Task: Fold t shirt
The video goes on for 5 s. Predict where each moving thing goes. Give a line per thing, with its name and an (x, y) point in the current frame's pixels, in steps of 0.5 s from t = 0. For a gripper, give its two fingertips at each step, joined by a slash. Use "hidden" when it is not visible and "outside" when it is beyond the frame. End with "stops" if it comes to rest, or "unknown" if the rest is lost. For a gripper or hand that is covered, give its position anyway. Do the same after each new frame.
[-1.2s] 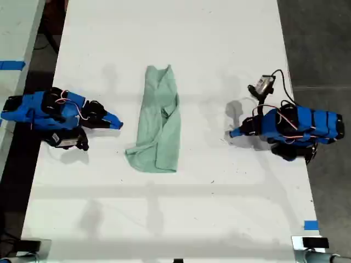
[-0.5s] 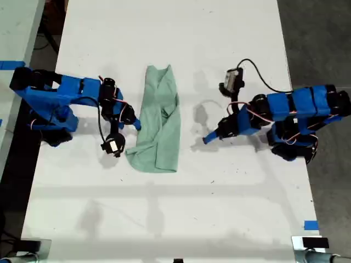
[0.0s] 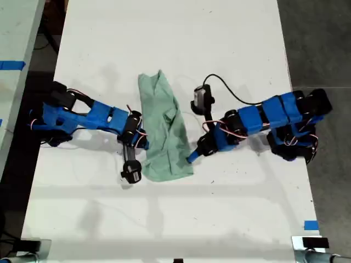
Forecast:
light green t-shirt: (163, 132) (162, 134) (162, 137) (161, 139) (161, 140) (161, 141) (160, 137) (159, 134) (159, 130) (158, 123) (157, 118)
robot's left gripper: (135, 150)/(146, 152) (134, 161)/(143, 162) (145, 170)/(154, 171) (152, 173)/(161, 174) (163, 185)/(171, 186) (161, 189)/(168, 190) (159, 190)/(159, 191) (149, 185)/(149, 185) (151, 120)/(152, 120) (142, 94)/(151, 93) (128, 64)/(130, 63)
robot's right gripper: (199, 153)/(210, 149) (198, 160)/(209, 155) (194, 173)/(202, 169) (188, 177)/(190, 176) (188, 177)/(190, 176) (188, 178)/(190, 177) (189, 179)/(190, 178) (175, 180)/(176, 179) (164, 115)/(165, 114) (170, 89)/(181, 85) (197, 87)/(206, 85)

